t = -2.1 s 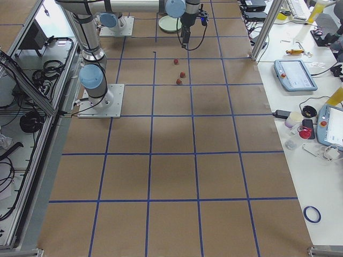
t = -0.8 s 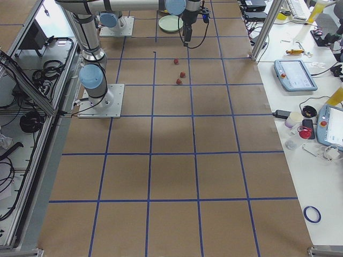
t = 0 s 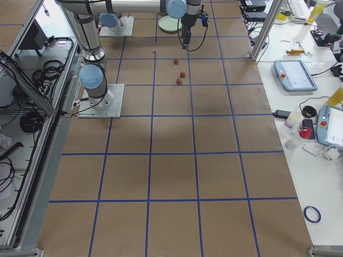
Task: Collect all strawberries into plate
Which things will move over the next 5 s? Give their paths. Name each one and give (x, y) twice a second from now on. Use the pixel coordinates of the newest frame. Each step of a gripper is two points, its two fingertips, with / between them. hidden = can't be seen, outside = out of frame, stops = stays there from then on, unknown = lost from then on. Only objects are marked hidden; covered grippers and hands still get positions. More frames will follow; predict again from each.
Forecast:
red strawberry: (183, 75) (183, 75) (183, 75) (183, 75) (183, 75) (183, 75) (182, 64) (182, 54) (181, 43) (179, 46) (177, 49)
robot's left gripper: outside/(180, 3) outside/(179, 6) (177, 1)/(179, 8) stops
robot's right gripper: (182, 40)/(183, 50) (182, 50)/(183, 60) (183, 57)/(186, 66) (181, 65)/(184, 73) (179, 68)/(183, 76) (179, 71)/(182, 76) (185, 68)/(186, 71) (189, 51)/(191, 54) (180, 42)/(181, 44) (176, 45)/(178, 47) (174, 43)/(177, 49)

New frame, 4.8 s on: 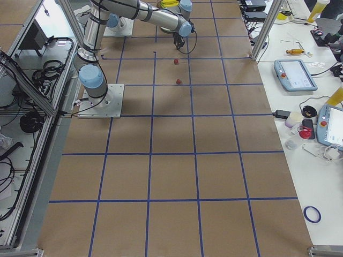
red strawberry: (176, 62) (176, 62) (176, 62) (176, 62) (176, 62) (177, 60) (178, 58) (179, 56) (179, 54) (178, 53) (177, 51)
robot's right gripper: (174, 44)/(177, 49) (176, 39)/(181, 46) (178, 44)/(184, 51) (172, 52)/(177, 59) (170, 55)/(176, 63) (171, 58)/(176, 64) (173, 60)/(176, 63) (177, 55)/(179, 57) (175, 53)/(176, 56) (173, 52)/(175, 56) (174, 47)/(180, 55)

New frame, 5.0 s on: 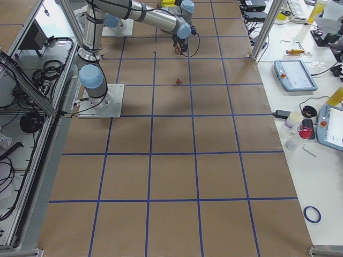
red strawberry: (179, 81) (179, 81) (179, 81) (179, 81) (180, 80) (182, 78) (185, 71) (185, 45) (179, 40) (174, 38) (174, 41)
robot's left gripper: (174, 7)/(175, 14) (174, 6)/(176, 14) (175, 7)/(176, 14) (174, 7)/(176, 14) (174, 7)/(175, 15) (174, 7)/(175, 15) (174, 7)/(175, 14) (175, 5)/(176, 12) (176, 1)/(177, 8) stops
robot's right gripper: (174, 47)/(180, 55) (181, 52)/(188, 60) (181, 67)/(187, 76) (176, 73)/(181, 82) (175, 76)/(180, 84) (176, 80)/(179, 83) (185, 70)/(188, 73) (184, 44)/(186, 47) (176, 35)/(178, 38) (172, 37)/(174, 40) (171, 39)/(173, 43)

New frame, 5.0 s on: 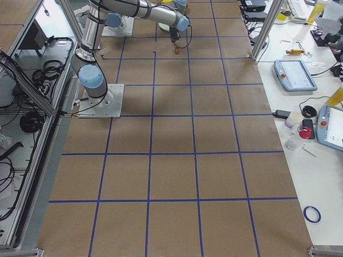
red strawberry: (174, 41) (179, 39) (180, 39) (180, 39) (180, 39) (180, 39) (180, 39) hidden hidden hidden (172, 22)
robot's left gripper: (175, 0)/(177, 7) (175, 1)/(177, 8) (178, 5)/(181, 12) (183, 17)/(187, 24) (184, 29)/(187, 36) (181, 35)/(185, 42) (177, 36)/(180, 43) (177, 37)/(178, 40) (176, 27)/(177, 30) (171, 18)/(171, 21) (169, 17)/(169, 20)
robot's right gripper: (171, 39)/(173, 43) (173, 30)/(177, 39) (178, 27)/(183, 36) (183, 33)/(188, 42) (184, 37)/(188, 47) (183, 38)/(187, 48) stops

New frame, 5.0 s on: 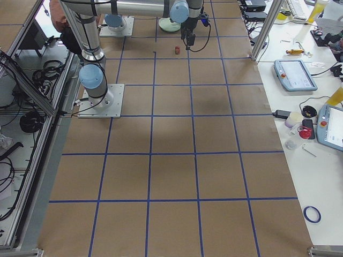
red strawberry: (172, 21) (171, 28) stops
robot's left gripper: (169, 17)/(169, 20) (175, 13)/(176, 21) (180, 21)/(183, 28) (179, 31)/(183, 37) (177, 39)/(181, 44) (174, 43)/(178, 48) (174, 45)/(177, 49) (174, 46)/(176, 48) (176, 39)/(177, 41) (174, 21)/(174, 23) (171, 17)/(170, 20)

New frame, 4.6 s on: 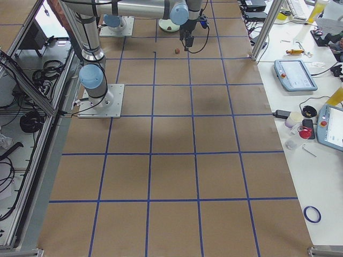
red strawberry: (177, 51) (177, 51) (177, 51) (177, 51) (177, 51) (177, 51) (178, 46) (179, 42) hidden hidden hidden
robot's left gripper: (173, 19)/(173, 21) (171, 18)/(170, 20) (175, 15)/(176, 22) (179, 25)/(182, 31) (178, 39)/(183, 44) (176, 47)/(181, 51) (175, 50)/(177, 52) (177, 41)/(178, 43) (174, 24)/(174, 27) (170, 19)/(170, 21) (173, 17)/(172, 21)

